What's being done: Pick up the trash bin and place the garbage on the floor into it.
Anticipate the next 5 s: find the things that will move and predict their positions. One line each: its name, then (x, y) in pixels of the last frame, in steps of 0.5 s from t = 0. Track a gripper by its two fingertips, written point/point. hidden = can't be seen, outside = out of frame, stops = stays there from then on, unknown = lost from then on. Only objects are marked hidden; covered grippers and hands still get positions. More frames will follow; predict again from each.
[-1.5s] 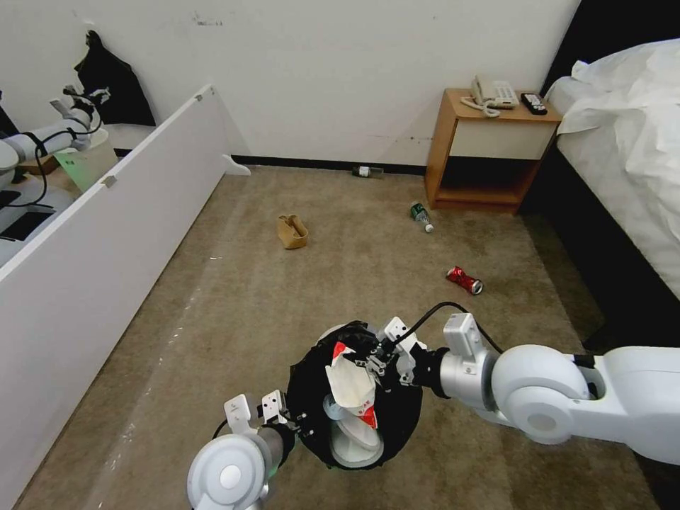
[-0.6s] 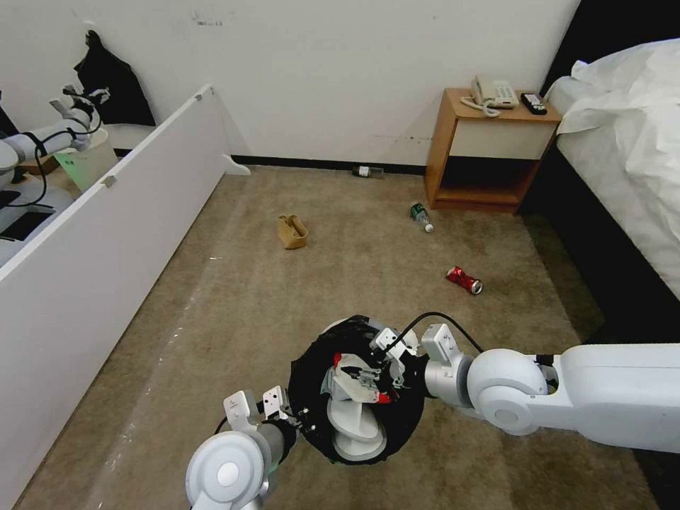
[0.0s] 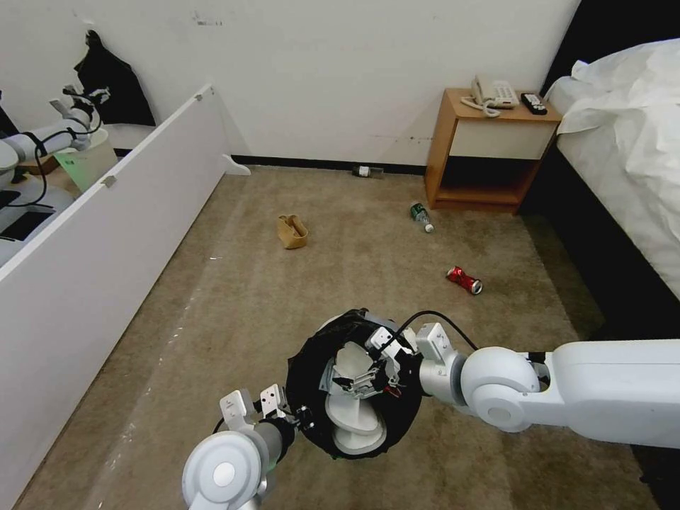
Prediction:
white trash bin with black liner: (354, 384) (354, 387) (354, 391) (340, 383) (327, 376) (313, 369) (298, 366) (285, 363) stops
red and white paper cup: (362, 372) (364, 376) (365, 380) (353, 371) (341, 361) (329, 353) (316, 350) (306, 347) stops
robot's left gripper: (314, 413)/(314, 413) (312, 414)/(312, 414) (312, 417)/(313, 417) (313, 416)/(313, 416) (302, 409)/(303, 409) (273, 400)/(273, 399) (246, 395)/(246, 395) (243, 390)/(243, 390) stops
robot's right gripper: (364, 344)/(336, 378) (357, 329)/(326, 366) (361, 323)/(329, 361) (359, 342)/(325, 382) (359, 333)/(320, 375) (395, 270)/(352, 301) (440, 266)/(399, 295) (448, 276)/(410, 308) (492, 284)/(450, 323) (522, 294)/(472, 322) (521, 296)/(471, 326)

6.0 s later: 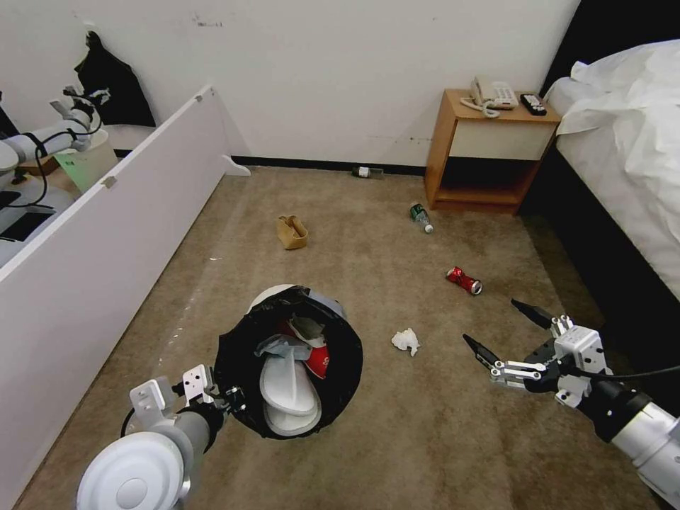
white trash bin with black liner: (289, 361) (288, 361) (287, 361) (287, 360) (286, 358) (286, 357) (284, 357) (282, 354) (281, 352) stops
red and white paper cup: (310, 346) (309, 346) (309, 346) (308, 346) (308, 345) (307, 343) (305, 341) (301, 338) stops
crumpled white tissue: (406, 341) (411, 371) (417, 400) (421, 426) (423, 435) (425, 444) stops
robot's right gripper: (516, 304)/(468, 338) (510, 307)/(469, 336) (513, 306)/(466, 341) (512, 305)/(466, 340) (511, 311)/(466, 348) (505, 329)/(465, 364) (491, 342)/(458, 376) (478, 352)/(449, 385) (458, 374)/(433, 406) (452, 383)/(427, 412) (429, 405)/(402, 433)

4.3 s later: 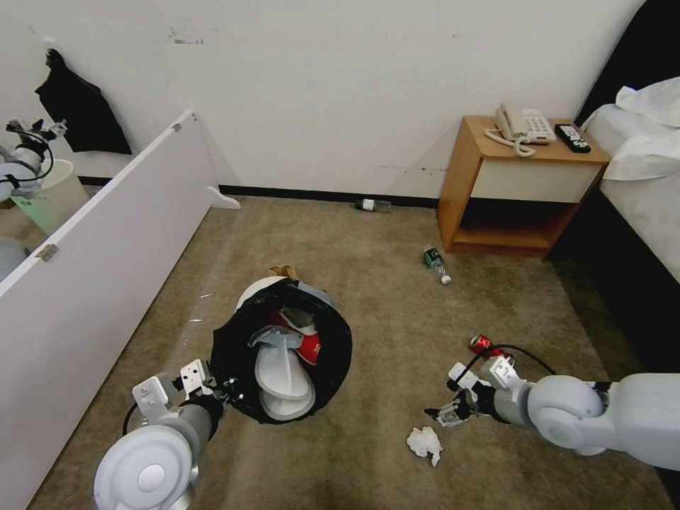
robot's right gripper: (452, 380)/(427, 410) (441, 394)/(415, 422) (421, 422)/(394, 448) (435, 423)/(407, 448) (451, 416)/(423, 439) (447, 416)/(420, 439) (441, 418)/(415, 442) (444, 413)/(419, 437) (452, 409)/(426, 432) (441, 409)/(415, 432) (429, 410)/(404, 434)

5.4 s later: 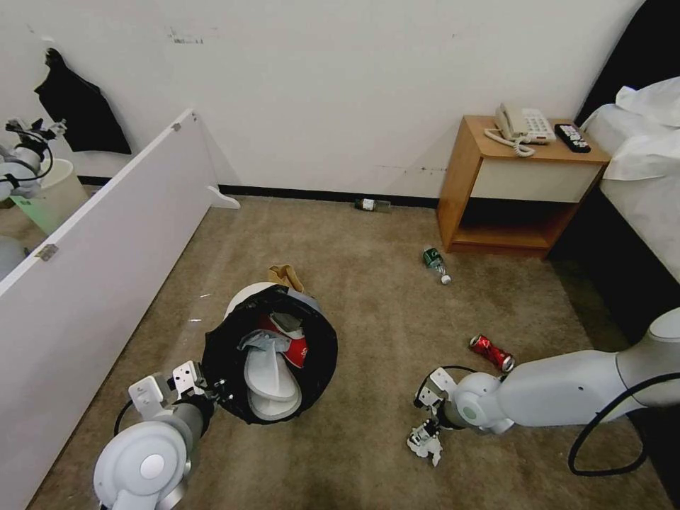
white trash bin with black liner: (270, 353) (270, 354) (269, 354) (269, 354) (269, 354) (269, 356) (271, 361) (274, 369) (286, 386) (307, 405) (328, 419)
red and white paper cup: (288, 339) (288, 340) (287, 340) (287, 340) (287, 341) (286, 343) (288, 349) (293, 356) (307, 371) (330, 390) (351, 406)
crumpled white tissue: (425, 445) (425, 445) (426, 447) (426, 446) (424, 439) (420, 430) (425, 396) (427, 355) (418, 326) (397, 328) (378, 336)
robot's left gripper: (229, 380)/(229, 380) (229, 381)/(230, 381) (230, 382)/(230, 382) (229, 381)/(229, 381) (228, 381)/(228, 381) (228, 382)/(228, 382) (230, 383)/(230, 383) (229, 388)/(229, 388) (244, 409)/(244, 409) (258, 434)/(258, 434) (292, 449)/(292, 449)
robot's right gripper: (436, 415)/(410, 438) (429, 417)/(405, 442) (423, 427)/(409, 441) (415, 430)/(415, 430) (415, 426)/(414, 426) (411, 412)/(411, 413) (419, 378)/(419, 378) (422, 342)/(422, 342) (415, 298)/(415, 298) (400, 288)/(399, 288) (368, 320)/(368, 320)

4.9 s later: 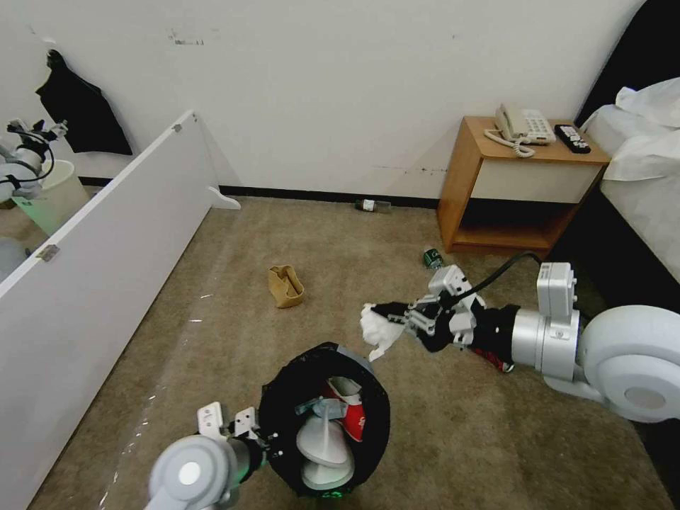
white trash bin with black liner: (324, 420) (341, 418) (359, 416) (361, 415) (363, 415) (364, 414) (341, 400) (319, 376) (318, 358) stops
red and white paper cup: (347, 406) (364, 407) (380, 409) (382, 408) (385, 406) (385, 405) (361, 391) (341, 369) (342, 356) stops
crumpled white tissue: (380, 329) (366, 363) (352, 397) (352, 400) (348, 402) (343, 405) (322, 392) (302, 370) (297, 353) stops
robot's left gripper: (285, 449)/(285, 449) (311, 443)/(311, 443) (319, 434)/(319, 434) (317, 431)/(318, 431) (320, 433)/(320, 433) (322, 431)/(322, 431) (294, 415)/(294, 415) (276, 397)/(276, 397) (271, 378)/(272, 378) (269, 373)/(269, 373) (265, 370)/(265, 370)
robot's right gripper: (376, 310)/(376, 310) (346, 356)/(346, 356) (342, 380)/(342, 380) (351, 377)/(351, 377) (361, 362)/(350, 383) (369, 354)/(348, 394) (383, 321)/(358, 363) (421, 289)/(392, 328) (476, 279)/(442, 326) (538, 276)/(490, 326) (559, 286)/(504, 329)

